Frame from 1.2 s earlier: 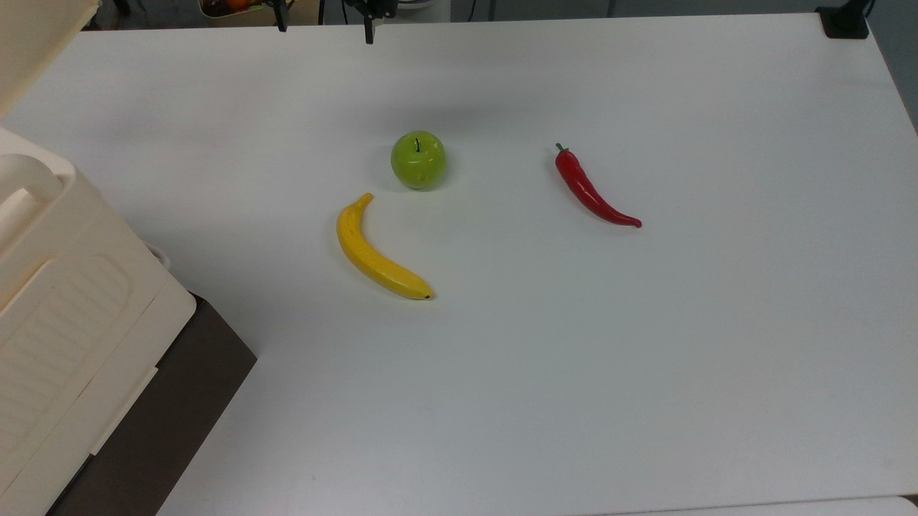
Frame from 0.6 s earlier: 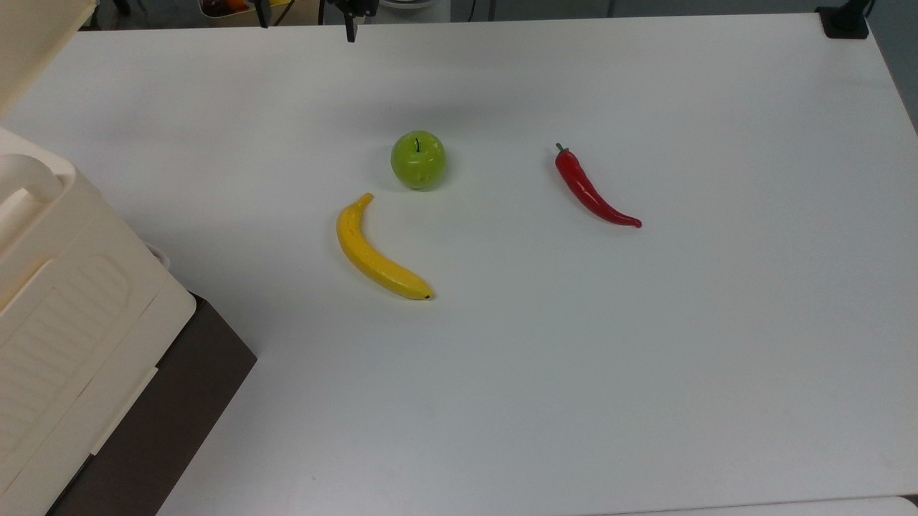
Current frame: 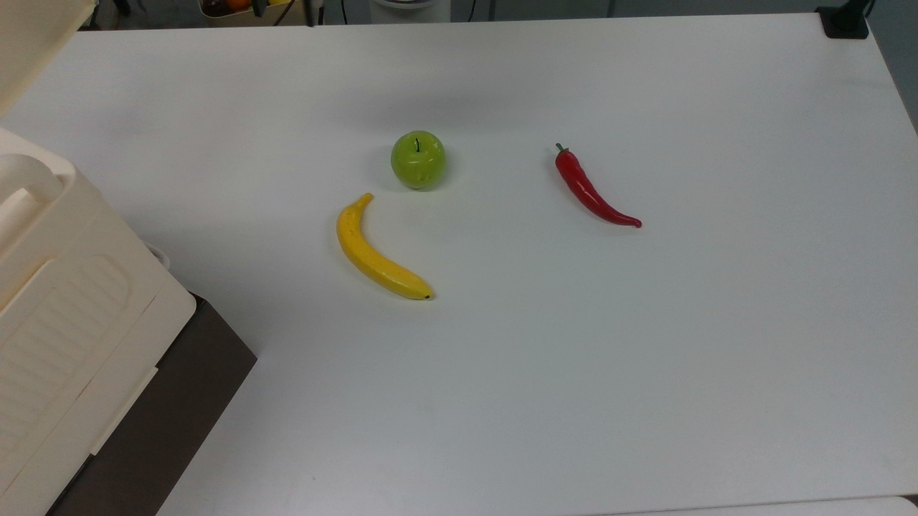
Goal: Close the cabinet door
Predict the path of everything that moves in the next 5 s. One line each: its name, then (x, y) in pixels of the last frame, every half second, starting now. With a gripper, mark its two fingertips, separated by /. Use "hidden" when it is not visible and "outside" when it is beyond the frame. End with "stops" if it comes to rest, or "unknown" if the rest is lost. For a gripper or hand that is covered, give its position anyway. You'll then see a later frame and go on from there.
cream plastic cabinet door: (29, 40) (29, 40) (29, 40) (29, 40) (33, 41) (42, 43) (87, 91) hidden hidden hidden hidden
gripper: (265, 24)/(313, 35) (244, 16)/(244, 16) outside outside outside outside outside outside (26, 113)/(29, 115) (239, 98)/(247, 100) (347, 55)/(356, 56)

